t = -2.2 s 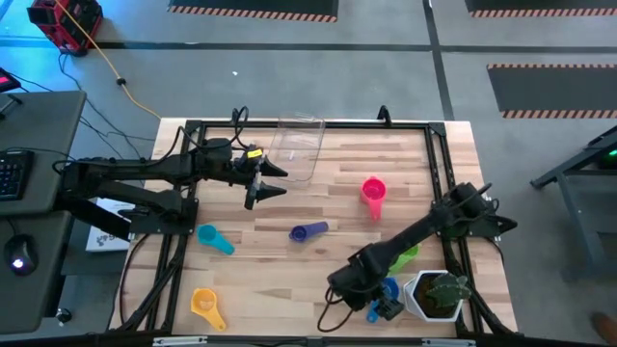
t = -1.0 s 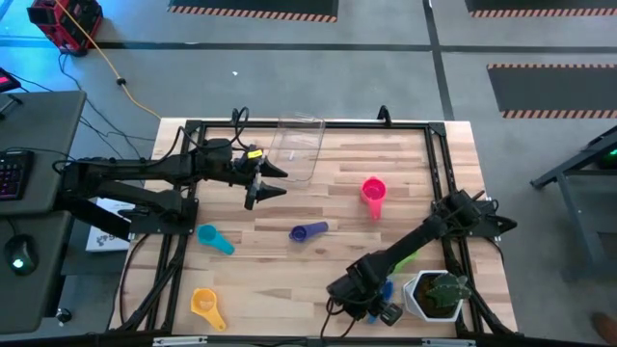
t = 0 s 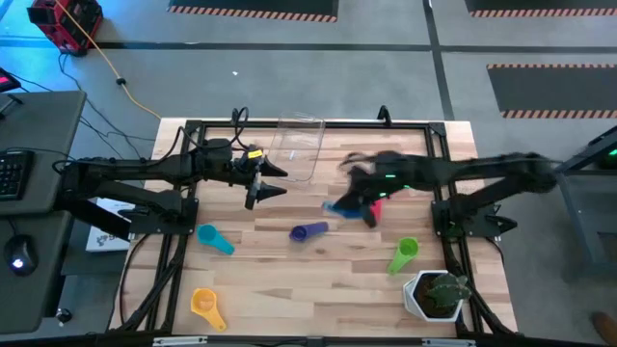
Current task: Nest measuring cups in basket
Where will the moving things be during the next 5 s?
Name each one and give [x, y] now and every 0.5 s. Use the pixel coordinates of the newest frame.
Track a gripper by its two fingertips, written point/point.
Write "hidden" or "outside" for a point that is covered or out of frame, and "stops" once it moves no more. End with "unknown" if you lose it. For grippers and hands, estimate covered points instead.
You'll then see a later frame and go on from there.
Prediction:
blue measuring cup: [348, 209] [375, 180] [379, 178] [375, 180] stops
robot's left gripper: [288, 175]/[287, 190] [288, 173]/[288, 188] [288, 169]/[289, 184] [287, 168]/[289, 183] [287, 168]/[289, 183] [287, 167]/[289, 182] [285, 158]/[290, 172] [284, 156]/[290, 170] [290, 159]/[296, 170] [334, 194]/[334, 195] [356, 204]/[356, 204]
robot's right gripper: [335, 208]/[335, 208] [374, 165]/[374, 165] [381, 159]/[381, 159] [375, 160]/[376, 162] [377, 158]/[379, 159] [367, 151]/[368, 151] [350, 170]/[350, 170] [355, 173]/[355, 173] [366, 171]/[366, 171] stops

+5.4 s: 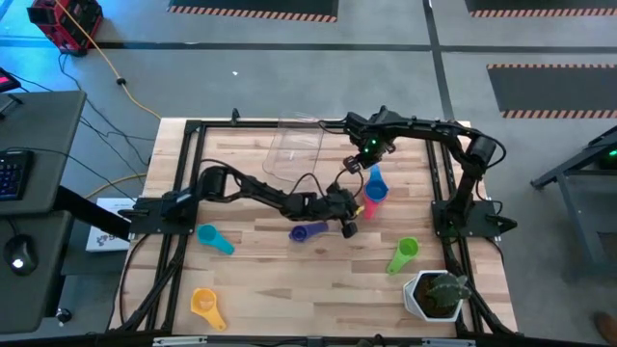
blue measuring cup: [376, 184] [378, 186] [380, 187] [381, 188] [382, 189] [383, 190] [386, 193] [389, 196] [390, 200] [392, 203] [394, 206]
pink measuring cup: [373, 197] [374, 198] [376, 199] [376, 200] [376, 200] [376, 201] [378, 203] [378, 205] [379, 207] [379, 210] [380, 213]
robot's right gripper: [364, 168]/[364, 168] [369, 171]/[369, 171] [377, 173]/[377, 173] [389, 176]/[389, 176] [381, 164]/[381, 164] [385, 170]/[385, 170] [397, 180]/[397, 180] [398, 173]/[398, 173] [393, 174]/[393, 174] [402, 183]/[402, 183] [406, 198]/[406, 198]

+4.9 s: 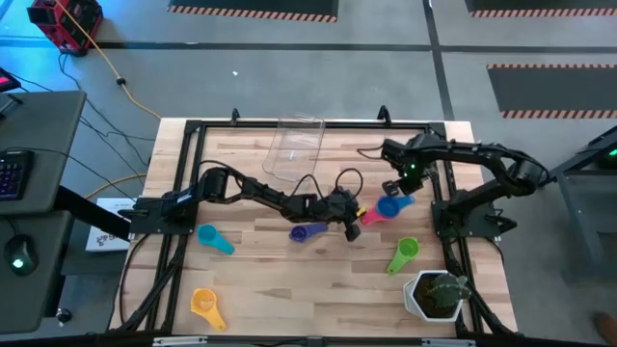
blue measuring cup: [393, 205] [394, 209] [394, 210] [394, 210] [387, 203] [378, 195] [372, 190] stops
pink measuring cup: [380, 212] [379, 214] [380, 215] [380, 215] [376, 211] [370, 206] [367, 203] [367, 203] [367, 200] stops
robot's left gripper: [366, 213]/[366, 213] [365, 213]/[365, 213] [360, 211]/[363, 213] [357, 223]/[363, 225] [362, 224]/[368, 226] [364, 223]/[365, 223] [364, 225]/[364, 225] [364, 224]/[364, 224] [364, 218]/[364, 218] stops
robot's right gripper: [406, 196]/[406, 196] [405, 200]/[405, 200] [406, 191]/[406, 191] [406, 190]/[406, 190] [405, 190]/[405, 190] [404, 190]/[404, 190] [377, 173]/[377, 173] [371, 173]/[371, 173] [385, 178]/[385, 178] [374, 172]/[374, 172] [381, 181]/[381, 181]

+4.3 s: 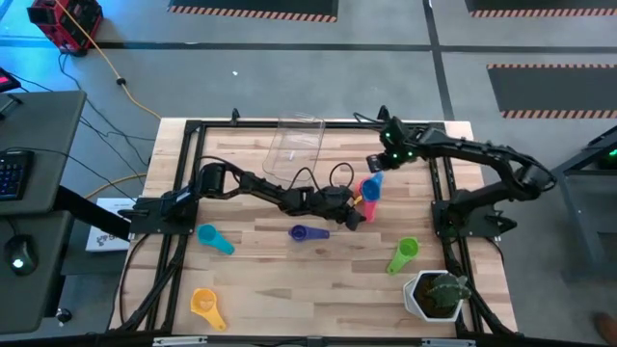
blue measuring cup: [372, 187] [372, 188] [372, 186] [372, 186] [371, 189] [365, 191] [361, 191] stops
robot's left gripper: [364, 221]/[364, 221] [364, 218]/[364, 218] [364, 217]/[364, 217] [364, 216]/[364, 216] [364, 215]/[364, 215] [364, 214]/[365, 214] [361, 216]/[365, 218] [357, 229]/[357, 229] [365, 208]/[365, 208] stops
robot's right gripper: [377, 167]/[377, 167] [381, 176]/[381, 176] [379, 177]/[379, 177] [379, 176]/[379, 176] [380, 192]/[380, 192] [376, 200]/[376, 200] [378, 195]/[378, 195] [381, 197]/[381, 197] [378, 197]/[378, 197] [375, 196]/[375, 196] [371, 197]/[371, 197]

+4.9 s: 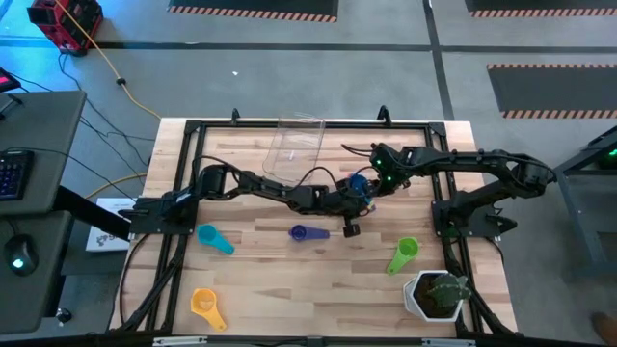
yellow measuring cup: [207, 307] [207, 307] [207, 307] [207, 307] [207, 307] [207, 307] [225, 279] [254, 231] [283, 183] [301, 174] [316, 174]
robot's left gripper: [365, 207]/[365, 207] [346, 211]/[346, 211] [307, 206]/[307, 206] [250, 239]/[246, 248] [236, 296]/[222, 310] [225, 308]/[210, 322] [216, 312]/[209, 318] [218, 303]/[218, 303] [296, 182]/[296, 182] [314, 162]/[314, 162] [326, 157]/[326, 157]
robot's right gripper: [371, 196]/[371, 196] [377, 192]/[377, 192] [377, 187]/[377, 187] [377, 187]/[377, 187] [376, 186]/[376, 186] [375, 185]/[375, 185] [375, 184]/[375, 184] [374, 184]/[374, 184] [367, 186]/[367, 186] [349, 157]/[349, 157] [337, 153]/[338, 150]

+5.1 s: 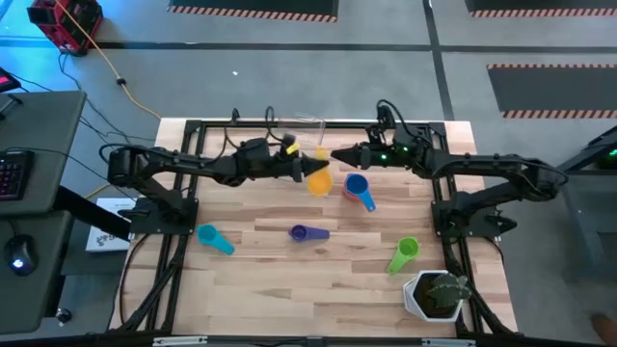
yellow measuring cup: [319, 174] [320, 174] [320, 176] [338, 178] [366, 178] [368, 176] [364, 178] [360, 180] stops
robot's left gripper: [329, 163]/[329, 163] [331, 162]/[331, 162] [331, 164]/[331, 164] [329, 167]/[330, 170] [312, 143]/[313, 148] [312, 138]/[313, 142] [311, 135]/[313, 139] [311, 135]/[313, 139] [311, 136]/[313, 139] [311, 136]/[313, 140] [323, 165]/[325, 169]
robot's right gripper: [332, 154]/[333, 152] [323, 152]/[324, 151] [323, 156]/[323, 156] [330, 157]/[330, 157] [374, 170]/[374, 170] [386, 161]/[386, 161] [379, 164]/[379, 164] [372, 166]/[372, 166] [369, 167]/[370, 171] [368, 183]/[372, 186] [375, 173]/[377, 173]

